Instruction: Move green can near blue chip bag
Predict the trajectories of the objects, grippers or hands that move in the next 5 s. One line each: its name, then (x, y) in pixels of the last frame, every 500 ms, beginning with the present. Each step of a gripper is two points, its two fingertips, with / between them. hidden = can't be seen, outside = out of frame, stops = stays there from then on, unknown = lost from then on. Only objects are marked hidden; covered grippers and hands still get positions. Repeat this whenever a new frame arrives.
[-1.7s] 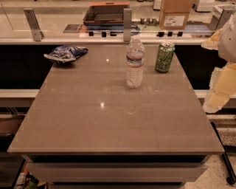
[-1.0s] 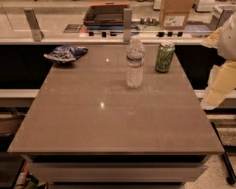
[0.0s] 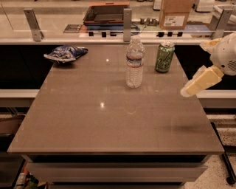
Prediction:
robot gripper: (184, 93)/(201, 45) (181, 86)/(208, 43) (180, 82)/(211, 41) (179, 78)/(211, 39) (174, 70)/(207, 35) (170, 67)/(201, 37) (166, 64)/(196, 38) (163, 62)/(190, 40) (159, 61)/(183, 41) (154, 60)/(175, 43) (154, 56)/(161, 48)

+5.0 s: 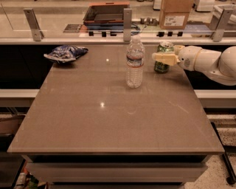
green soda can: (164, 57) (163, 57) (162, 57) (163, 51) (164, 41) (161, 29) (152, 17) (136, 12) (121, 15) (111, 19) (108, 21)
robot gripper: (154, 56)/(161, 48) (154, 56)/(159, 49) (153, 55)/(158, 49) (154, 49)/(159, 43) (154, 39)/(159, 33) (150, 27)/(156, 21) (140, 15)/(147, 9) (123, 12)/(130, 5) (108, 14)/(115, 8) (99, 17)/(105, 11) (98, 20)/(103, 14)

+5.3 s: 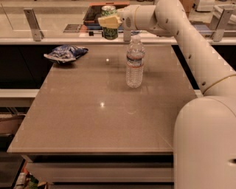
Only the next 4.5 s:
green soda can: (110, 23) (111, 27) (109, 34) (103, 39) (97, 41) (94, 44) (93, 47) (92, 47) stops
robot gripper: (99, 21)/(104, 15) (101, 26)/(105, 20) (99, 32)/(104, 27) (94, 37)/(98, 32) (88, 41)/(93, 35) (85, 43)/(89, 38) (83, 46)/(88, 41) (82, 46)/(87, 41) (80, 49)/(89, 39) (78, 53)/(93, 35)

